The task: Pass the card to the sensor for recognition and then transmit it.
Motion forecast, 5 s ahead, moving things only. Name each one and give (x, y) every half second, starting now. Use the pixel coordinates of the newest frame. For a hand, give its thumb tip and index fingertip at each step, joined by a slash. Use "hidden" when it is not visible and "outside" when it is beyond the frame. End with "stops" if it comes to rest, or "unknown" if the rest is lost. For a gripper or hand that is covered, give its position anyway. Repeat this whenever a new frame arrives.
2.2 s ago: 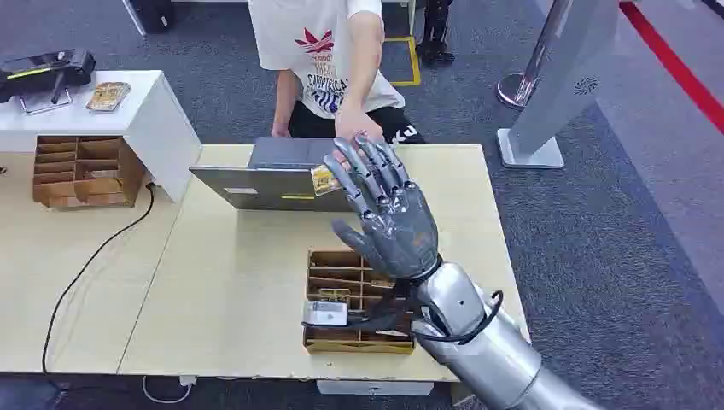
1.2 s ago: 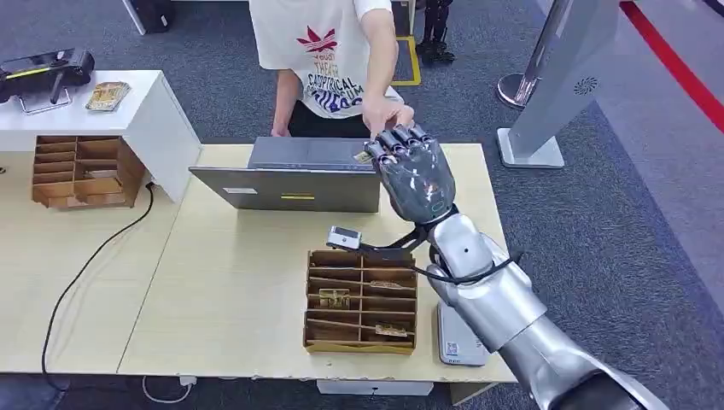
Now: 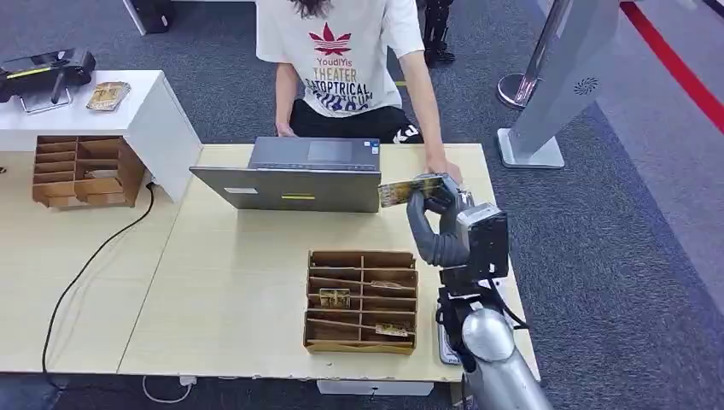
yellow printed card: (406, 190) (442, 263) (456, 288) (467, 309) (467, 315) (467, 325) (467, 327) (466, 328) (465, 328) stops
gray robot hand: (417, 196)/(415, 183) (448, 268)/(448, 256) (461, 293)/(462, 281) (473, 314)/(473, 302) (474, 321)/(470, 310) (472, 329)/(468, 319) (471, 333)/(468, 322) (470, 331)/(466, 321) (468, 330)/(464, 319) (466, 328)/(462, 317) (465, 325)/(460, 314)

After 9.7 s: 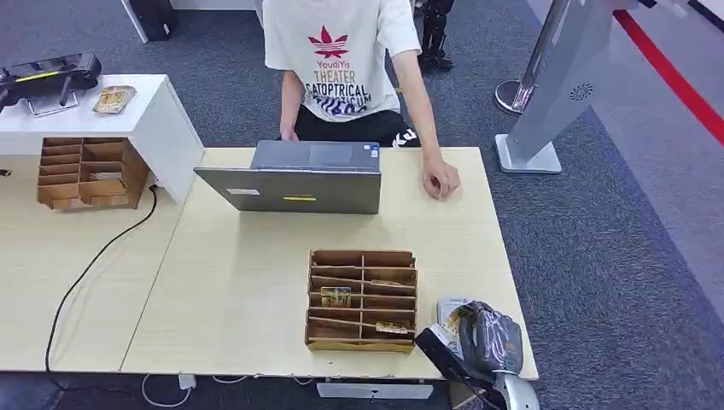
yellow printed card: (455, 330) (454, 329) (454, 328) (454, 328) (454, 328) (454, 327) (454, 327) (454, 327) (455, 314) (488, 294) (505, 276)
gray robot hand: (464, 318)/(459, 310) (464, 318)/(458, 309) (464, 318)/(458, 309) (464, 318)/(458, 309) (464, 318)/(458, 309) (464, 318)/(458, 309) (464, 318)/(458, 309) (463, 317)/(458, 308) (462, 311)/(459, 302) (498, 301)/(495, 291) (516, 286)/(513, 274)
human hand on the right: (433, 194)/(443, 194) (426, 184)/(435, 187) (422, 182)/(429, 186) (415, 182)/(424, 187) (413, 181)/(419, 187) (413, 181)/(419, 187) (413, 181)/(419, 187) (413, 181)/(419, 187) (412, 181)/(417, 187) (412, 183)/(419, 189) (414, 174)/(424, 179)

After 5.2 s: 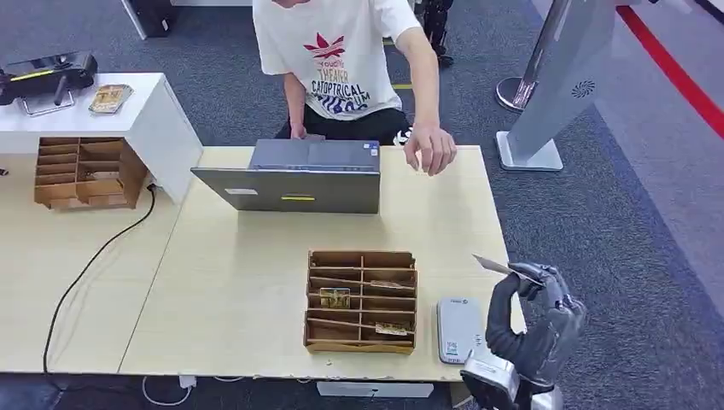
yellow printed card: (502, 268) (446, 206) (390, 144) (378, 119) (388, 120) hidden (437, 197) stops
gray robot hand: (512, 277)/(510, 266) (456, 213)/(455, 201) (399, 148)/(400, 136) (373, 138)/(377, 100) (368, 164)/(395, 94) (367, 185)/(431, 106) (371, 201)/(444, 129) (371, 249)/(416, 199) (377, 300)/(374, 288) (379, 307)/(378, 289) (373, 308)/(376, 273)
human hand on the right: (414, 168)/(427, 171) (393, 147)/(404, 152) (373, 127)/(382, 133) (378, 117)/(390, 123) (406, 127)/(418, 134) (428, 161)/(439, 167) (433, 186)/(442, 189) stops
human hand on the left: (305, 137)/(299, 145) (305, 137)/(298, 145) (304, 136)/(298, 145) (314, 136)/(303, 144) (322, 135)/(308, 142) (324, 135)/(310, 142) (329, 137)/(313, 143) (324, 136)/(311, 143) (321, 136)/(310, 143) (326, 136)/(312, 143) (329, 136)/(313, 143)

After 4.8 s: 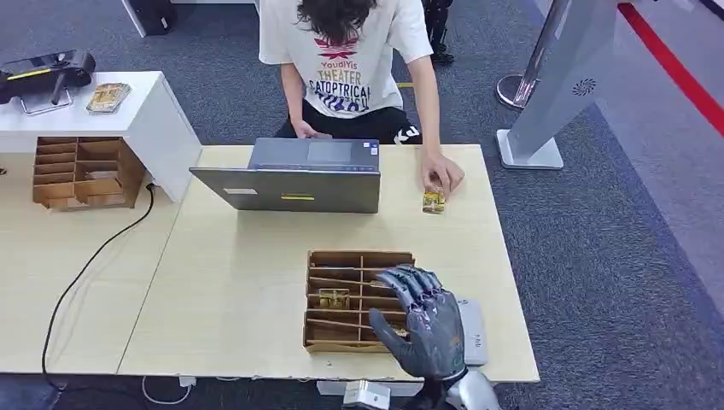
gray robot hand: (373, 311)/(378, 275) (372, 302)/(374, 270) (370, 292)/(370, 265) (369, 282)/(365, 261) (369, 284)/(364, 260) (369, 285)/(362, 259) (369, 290)/(360, 262) (370, 297)/(362, 269) (376, 299)/(371, 272) (383, 297)/(379, 271) (389, 293)/(387, 274)

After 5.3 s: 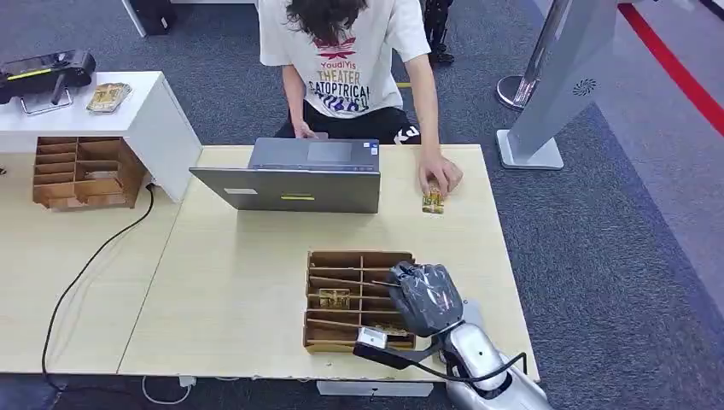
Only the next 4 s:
orange patterned card: (389, 284) (396, 270) (412, 261) (416, 260) (415, 248) (412, 234) (409, 221) (396, 200) hidden
gray robot hand: (393, 290)/(391, 275) (407, 273)/(401, 261) (431, 258)/(417, 250) (438, 256)/(423, 250) (438, 243)/(422, 237) (436, 230)/(420, 223) (434, 218)/(417, 211) (420, 195)/(404, 187) (409, 164)/(397, 152)
human hand on the right: (427, 188)/(443, 193) (427, 188)/(443, 193) (427, 188)/(443, 193) (427, 188)/(443, 193) (427, 188)/(443, 193) (417, 176)/(436, 185) (406, 161)/(427, 176) (388, 178)/(408, 180) (391, 152)/(405, 149)

